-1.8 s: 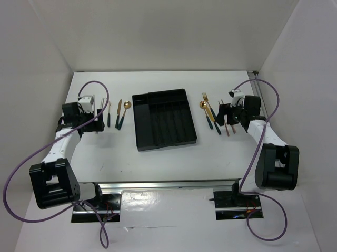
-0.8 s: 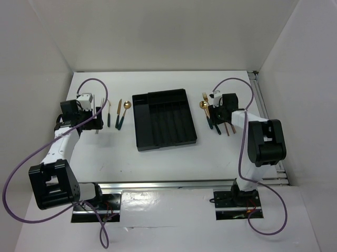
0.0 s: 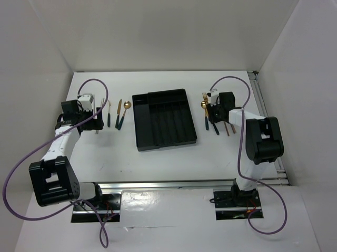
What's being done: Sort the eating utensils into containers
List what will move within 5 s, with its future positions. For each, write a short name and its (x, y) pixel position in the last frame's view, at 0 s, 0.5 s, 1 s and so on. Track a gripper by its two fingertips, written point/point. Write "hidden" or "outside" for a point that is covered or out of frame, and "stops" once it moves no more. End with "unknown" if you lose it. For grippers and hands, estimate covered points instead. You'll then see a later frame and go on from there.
gold knife with dark green handle: (212, 121) (211, 121) (213, 120) (208, 103) (195, 95) (192, 107) (192, 115) (191, 119) (186, 125) stops
robot's left gripper: (86, 123)/(103, 123) (86, 122)/(103, 122) (86, 122)/(103, 122) (87, 121)/(103, 121) (85, 120)/(102, 120) (84, 120)/(101, 120) (84, 122)/(101, 122) (84, 124)/(101, 124) (84, 123)/(101, 123) (89, 123)/(105, 124) (103, 116)/(111, 117)
robot's right gripper: (209, 119)/(213, 118) (212, 126)/(215, 125) (215, 125)/(215, 125) (215, 104)/(215, 104) (192, 103)/(192, 103) (194, 111)/(194, 111) (195, 119)/(195, 119) (192, 123)/(192, 123) (189, 121)/(192, 121) (191, 113)/(200, 112) (198, 112)/(207, 110)

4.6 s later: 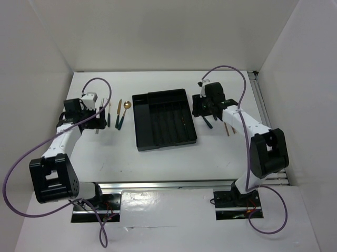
gold knife with dark green handle: (118, 113) (118, 113) (118, 113) (118, 113) (118, 107) (118, 91) (137, 89) (162, 100) (171, 110) (179, 113) (183, 117)
robot's left gripper: (91, 122)/(106, 123) (105, 115)/(113, 116) (112, 118)/(119, 119) (114, 118)/(119, 118) (116, 117)/(118, 117) (110, 101)/(112, 101) (136, 99)/(138, 99) (167, 105)/(168, 104) (172, 117)/(174, 117) (180, 119)/(182, 118) (181, 123)/(183, 121)
robot's right gripper: (193, 113)/(202, 111) (198, 112)/(207, 111) (200, 111)/(208, 110) (202, 111)/(211, 110) (204, 111)/(212, 110) (206, 111)/(213, 110) (206, 117)/(213, 116) (207, 120)/(213, 119) (208, 120)/(214, 119) (208, 120)/(214, 119) (209, 124)/(214, 123)

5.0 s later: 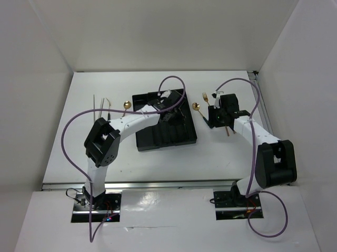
gold knife with dark green handle: (184, 118) (186, 120) (187, 124) stops
gold spoon with dark green handle: (203, 115) (203, 115) (203, 115) (203, 115) (203, 115) (203, 115) (203, 116) (204, 116) (199, 101) (185, 103) (178, 110)
robot's left gripper: (181, 123)/(183, 122) (184, 124)/(186, 123) (188, 126)/(190, 125) (184, 127)/(196, 123) (169, 103)/(186, 101) (131, 102)/(148, 98) (125, 104)/(141, 99) (124, 104)/(139, 97) (123, 110)/(139, 104) (119, 108)/(134, 101) (118, 109)/(133, 101)
robot's right gripper: (209, 124)/(214, 123) (209, 124)/(215, 124) (211, 124)/(216, 124) (211, 124)/(217, 123) (209, 126)/(218, 124) (206, 122)/(214, 119) (204, 120)/(209, 117) (205, 120)/(206, 119) (204, 102)/(205, 101) (186, 107)/(187, 107) (178, 114)/(179, 115)

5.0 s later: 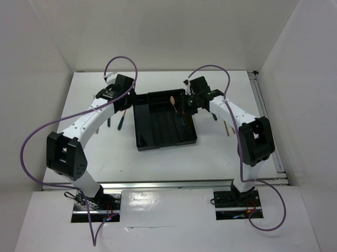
gold spoon with dark green handle: (177, 111) (180, 118) (182, 122) (180, 125) stops
gold spoon with dark green handle: (124, 115) (124, 115) (124, 115) (124, 115) (124, 115) (124, 115) (124, 115) (124, 114) (123, 113) (125, 106) (149, 102)
robot's left gripper: (118, 109)/(133, 101) (117, 109)/(132, 101) (116, 109)/(132, 101) (117, 109)/(133, 102) (117, 111)/(133, 107) (112, 127)/(123, 127) (118, 124)/(125, 124) (119, 122)/(126, 123) (121, 120)/(121, 120) (119, 105)/(119, 105) (157, 112)/(157, 112)
robot's right gripper: (178, 115)/(179, 115) (180, 122)/(181, 122) (182, 125)/(183, 125) (179, 125)/(184, 126) (182, 122)/(186, 122) (187, 108)/(191, 107) (188, 110)/(192, 109) (188, 109)/(191, 108) (187, 107)/(190, 106) (188, 108)/(192, 107) (193, 109)/(197, 108)

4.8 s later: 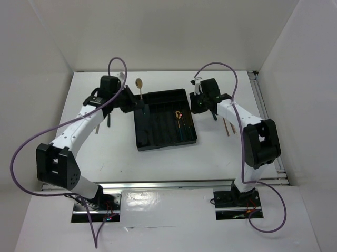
gold spoon with dark green handle: (141, 97) (166, 112) (174, 119) (178, 121) stops
robot's left gripper: (144, 106)/(144, 106) (173, 122)/(173, 122) (175, 129)/(175, 129) (180, 126)/(180, 126) (181, 129)/(184, 127) (177, 120)/(182, 118) (135, 85)/(152, 84) (108, 103)/(124, 100) (111, 106)/(126, 102) stops
robot's right gripper: (191, 110)/(195, 109) (197, 110)/(201, 109) (203, 111)/(206, 110) (205, 111)/(208, 111) (204, 111)/(209, 110) (204, 111)/(210, 110) (205, 113)/(210, 112) (212, 111)/(216, 110) (212, 108)/(216, 107) (215, 109)/(219, 108) (215, 109)/(216, 108)

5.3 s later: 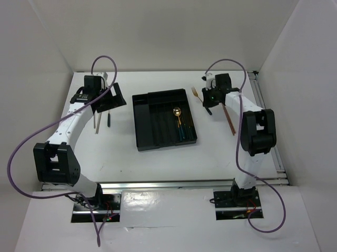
gold fork with dark green handle: (202, 101) (171, 103) (174, 115) (173, 123) (171, 127) stops
robot's left gripper: (110, 108)/(125, 103) (102, 111)/(117, 102) (101, 113)/(116, 104) (101, 113)/(116, 104) (101, 113)/(117, 105) (107, 115)/(122, 110) (109, 123)/(117, 121) (108, 119)/(115, 117) (106, 119)/(113, 117) (107, 117)/(112, 116) (110, 114)/(110, 114)
robot's right gripper: (203, 105)/(205, 105) (172, 107)/(174, 107) (175, 119)/(176, 120) (174, 126)/(175, 126) (171, 128)/(174, 129) (172, 123)/(177, 123) (186, 105)/(191, 105) stops

